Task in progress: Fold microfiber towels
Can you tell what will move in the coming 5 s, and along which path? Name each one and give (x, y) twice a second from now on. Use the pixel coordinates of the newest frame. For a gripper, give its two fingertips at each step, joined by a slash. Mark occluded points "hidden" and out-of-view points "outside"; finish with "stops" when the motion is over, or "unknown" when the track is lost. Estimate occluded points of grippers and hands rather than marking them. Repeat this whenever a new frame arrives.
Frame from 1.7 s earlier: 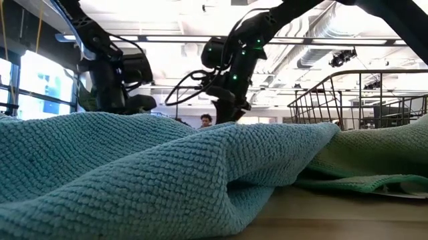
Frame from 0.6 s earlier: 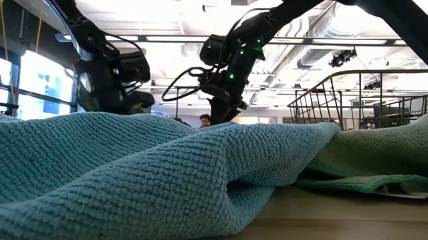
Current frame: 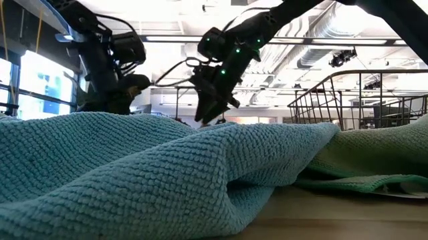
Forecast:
light green towel: hidden hidden hidden hidden hidden (215, 131) (233, 131) hidden hidden hidden hidden
robot's left gripper: (128, 131)/(128, 131) (132, 126)/(132, 126) (129, 121)/(129, 121) (145, 114)/(145, 114) (185, 114)/(185, 114) (225, 117)/(225, 117) (240, 120)/(240, 119) (243, 124)/(243, 124) (246, 125)/(249, 123) (245, 125)/(253, 117) (223, 138)/(230, 135)
robot's right gripper: (195, 120)/(202, 123) (200, 119)/(207, 125) (215, 116)/(222, 124) (239, 122)/(245, 127) (246, 115)/(252, 119) (247, 110)/(254, 115) (251, 112)/(258, 116) (260, 114)/(266, 117) (260, 106)/(266, 109) (262, 106)/(269, 109) (257, 105)/(263, 107)

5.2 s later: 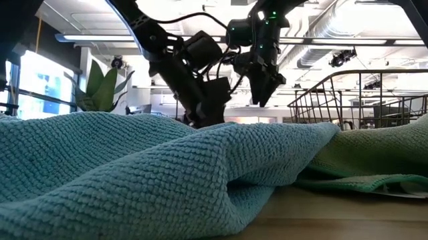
robot's left gripper: (221, 140)/(227, 141) (181, 155)/(184, 158) (178, 97)/(181, 94) (164, 64)/(170, 57) (159, 38)/(163, 28) (152, 24)/(156, 13) (150, 25)/(155, 15) (146, 30)/(151, 21) (161, 19)/(166, 8) (157, 64)/(163, 57) (187, 118)/(195, 115)
robot's right gripper: (255, 104)/(261, 107) (255, 104)/(261, 107) (252, 102)/(258, 106) (210, 87)/(220, 94) (197, 120)/(209, 125) (201, 151)/(214, 154) (207, 156)/(207, 153) (220, 125)/(224, 126) (219, 127)/(228, 128) (216, 131)/(226, 134) (222, 139)/(233, 144)

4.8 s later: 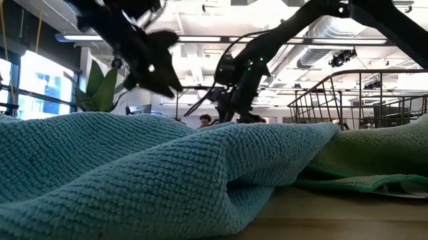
light green towel: hidden hidden hidden hidden (235, 122) (261, 100) (303, 64) (331, 55) (377, 91) (374, 95) (364, 111)
robot's left gripper: (175, 98)/(183, 93) (190, 138)/(200, 135) (182, 153)/(193, 150) (183, 153)/(194, 150) (187, 99)/(196, 93) (169, 50)/(176, 43) (171, 51)/(178, 43) (172, 46)/(179, 36) stops
robot's right gripper: (220, 136)/(231, 141) (220, 147)/(232, 154) (214, 145)/(223, 153) (220, 151)/(222, 152) (227, 134)/(227, 134) (258, 66)/(258, 66) (321, 30)/(321, 30) (332, 34)/(332, 34) (378, 59)/(378, 59) (375, 64)/(375, 64) (364, 90)/(364, 90)

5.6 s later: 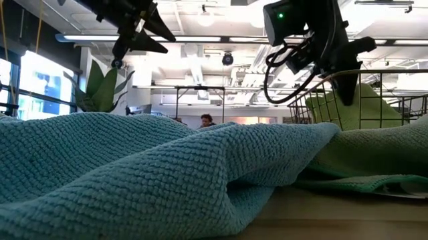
light green towel: (354, 117) (358, 121) (362, 125) hidden hidden hidden hidden hidden hidden hidden hidden
robot's left gripper: (168, 50)/(175, 41) (167, 51)/(175, 42) (167, 51)/(175, 42) (167, 51)/(175, 42) (174, 52)/(180, 36) (129, 96)/(138, 86) (83, 129)/(93, 132) (161, 150)/(168, 150) (206, 118)/(214, 114) (179, 135)/(184, 136) (200, 154)/(210, 153)
robot's right gripper: (349, 105)/(349, 105) (362, 117)/(361, 117) (353, 125)/(352, 125) (356, 109)/(349, 105) (293, 63)/(296, 66) (247, 30)/(250, 39) (222, 31)/(227, 40) stops

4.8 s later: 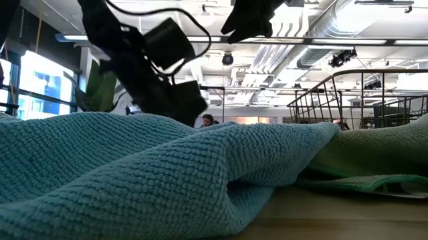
robot's left gripper: (192, 155)/(201, 155) (205, 143)/(214, 142) (206, 88)/(213, 79) (154, 45)/(162, 29) (142, 44)/(150, 27) (143, 47)/(151, 31) (142, 46)/(150, 29) (142, 46)/(150, 30) (142, 46)/(150, 31) (142, 47)/(150, 31) (135, 88)/(143, 81)
robot's right gripper: (222, 32)/(227, 41) (221, 31)/(226, 40) (217, 28)/(226, 40) (219, 32)/(229, 42) (226, 69)/(232, 73) (240, 131)/(236, 128) (249, 144)/(244, 142) (256, 157)/(250, 155) (253, 165)/(248, 162) (251, 168)/(250, 167) (257, 141)/(257, 141)

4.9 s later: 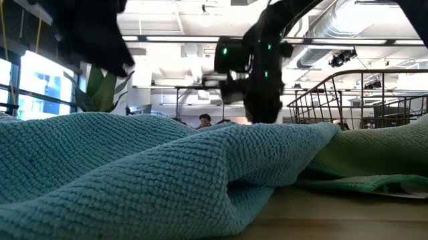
light green towel: hidden (224, 127) (223, 124) (221, 121) (217, 117) (213, 112) (211, 116) (208, 101) (207, 88) (206, 81) (201, 79)
robot's left gripper: (130, 79)/(137, 70) (163, 110)/(175, 107) (202, 97)/(212, 97) (206, 97)/(216, 98) (166, 133)/(173, 138) (138, 154)/(146, 157) (149, 150)/(149, 150) (164, 60)/(164, 60) (175, 32)/(175, 32) (180, 14)/(180, 14) (168, 18)/(168, 18)
robot's right gripper: (257, 148)/(257, 148) (255, 126)/(255, 126) (232, 87)/(232, 87) (232, 84)/(232, 84) (236, 81)/(236, 81) (228, 65)/(228, 65) (235, 77)/(235, 77) (240, 72)/(240, 72) (244, 44)/(244, 44) (241, 40)/(241, 40) (235, 25)/(235, 25)

